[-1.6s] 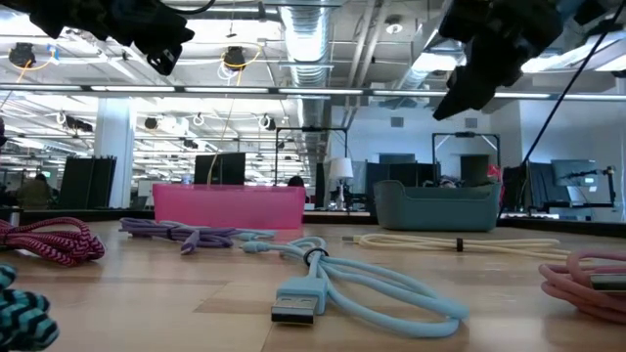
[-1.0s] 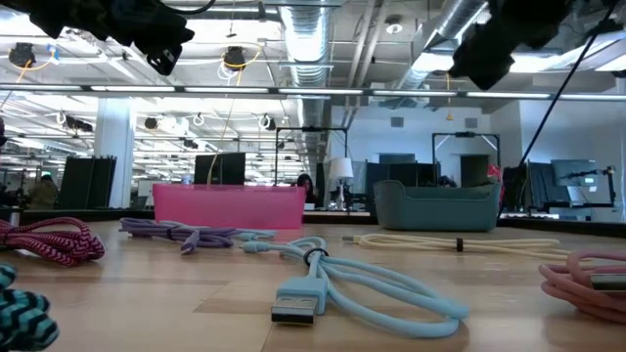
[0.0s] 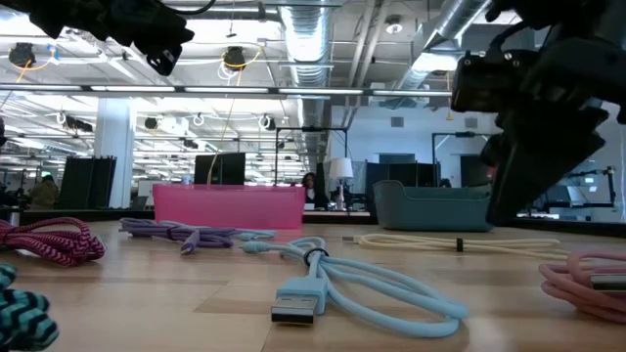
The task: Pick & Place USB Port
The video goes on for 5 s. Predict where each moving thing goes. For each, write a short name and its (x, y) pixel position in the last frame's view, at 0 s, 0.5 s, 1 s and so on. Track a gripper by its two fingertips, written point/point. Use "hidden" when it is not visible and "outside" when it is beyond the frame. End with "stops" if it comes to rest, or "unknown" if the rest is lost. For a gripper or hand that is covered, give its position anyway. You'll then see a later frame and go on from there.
cream USB cable: (458, 244) (458, 244) (458, 244) (461, 244) (459, 235) (421, 184) (357, 134) (303, 123) (267, 151) (253, 174) (249, 185)
robot's right gripper: (497, 216)/(490, 221) (501, 214)/(496, 221) (516, 225)/(514, 231) (538, 270)/(536, 273) (528, 262)/(528, 263) (450, 171)/(450, 171) (382, 114)/(382, 114) (323, 104)/(323, 104) (286, 146)/(286, 146) (268, 177)/(268, 177) (271, 181)/(271, 181)

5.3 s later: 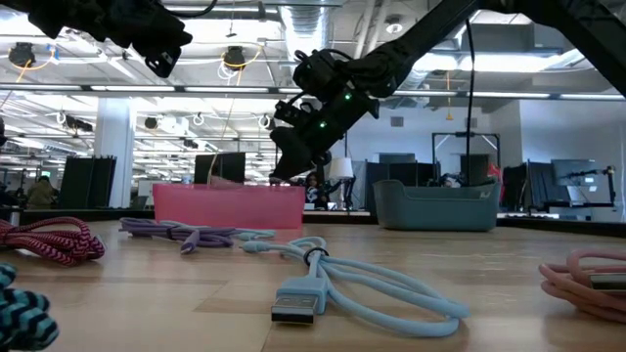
robot's left gripper: (189, 40)/(182, 30) (189, 40)/(182, 31) (188, 41)/(181, 32) (187, 43)/(180, 34) (188, 45)/(181, 36) (194, 78)/(187, 69) (185, 55)/(178, 49) (143, 30)/(141, 29) (172, 27)/(170, 25) (204, 128)/(192, 118) (188, 194)/(169, 187)
robot's right gripper: (270, 180)/(271, 180) (265, 146)/(268, 146) (313, 95)/(313, 96) (362, 52)/(361, 53) (425, 45)/(425, 45) (476, 35)/(475, 36) (483, 29)/(482, 30) (476, 32)/(475, 32) stops

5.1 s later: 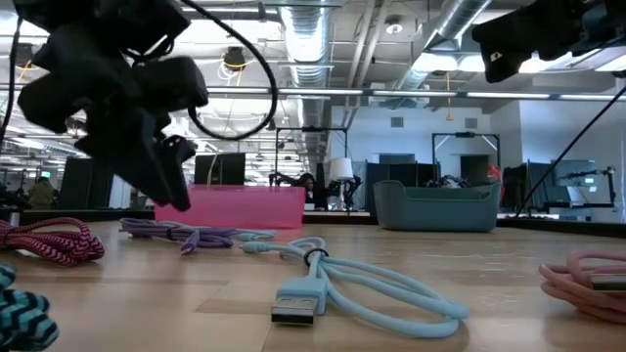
purple USB cable: (179, 235) (179, 235) (181, 219) (200, 162) (224, 102) (229, 141) (232, 178) (232, 191) hidden hidden hidden
robot's left gripper: (184, 206)/(164, 200) (183, 240)/(167, 244) (181, 239)/(180, 240) (225, 116)/(225, 116) (229, 99)/(230, 99) (234, 142)/(234, 143) (233, 184)/(234, 184) (230, 197)/(231, 197) (232, 191)/(235, 193) (256, 149)/(257, 150) (244, 141)/(240, 139)

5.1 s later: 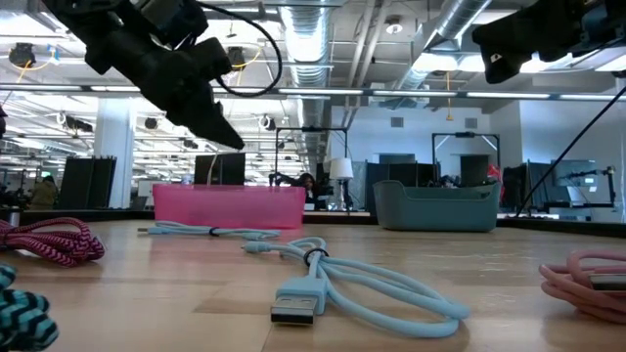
light blue USB cable: (210, 231) (210, 231) (214, 230) (217, 229) (225, 191) (232, 140) (233, 124) (232, 155) (234, 180) hidden hidden
robot's left gripper: (241, 146)/(238, 143) (218, 196)/(210, 193) (206, 234)/(198, 237) (202, 237)/(201, 237) (223, 200)/(222, 200) (238, 111)/(238, 111) (228, 121)/(228, 121) (231, 157)/(231, 158) (226, 189)/(227, 189) (230, 184)/(232, 185) (240, 183)/(243, 184)

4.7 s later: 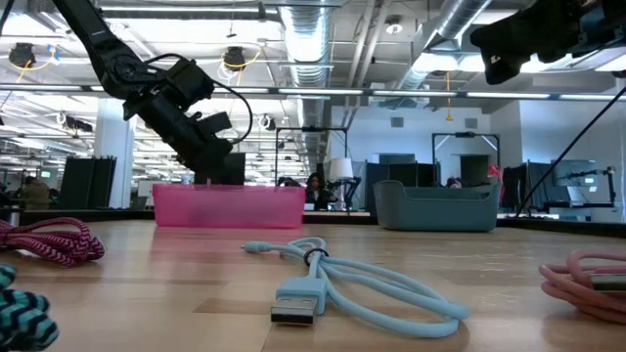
pink and black braided cable: (45, 241) (45, 241) (45, 241) (45, 241) (45, 241) (45, 241) (45, 241) (45, 241) (61, 237) (100, 228) (139, 219)
robot's left gripper: (229, 184)/(233, 185) (253, 181)/(254, 180) (236, 147)/(233, 145) (166, 120)/(155, 110) (153, 55)/(137, 37) (172, 21)/outside (123, 110)/(106, 93) (83, 162)/(66, 149) (64, 196)/(30, 178) (10, 252)/outside (18, 249)/(15, 249)

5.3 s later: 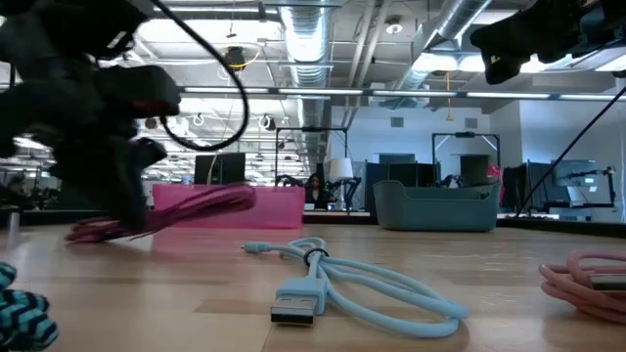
pink and black braided cable: (162, 214) (221, 153) (248, 113) (261, 114) stops
robot's left gripper: (138, 224)/(137, 224) (212, 151)/(212, 151) (240, 123)/(240, 122) (251, 129)/(251, 129) (256, 132)/(256, 132) stops
robot's right gripper: (474, 37)/(473, 38) (438, 77)/(438, 77) (395, 84)/(396, 90) (337, 81)/(339, 88) (289, 88)/(293, 95) (284, 85)/(286, 89) (287, 121)/(289, 123) (297, 137)/(300, 139) (291, 119)/(297, 124) (279, 95)/(287, 106) (281, 97)/(282, 97)

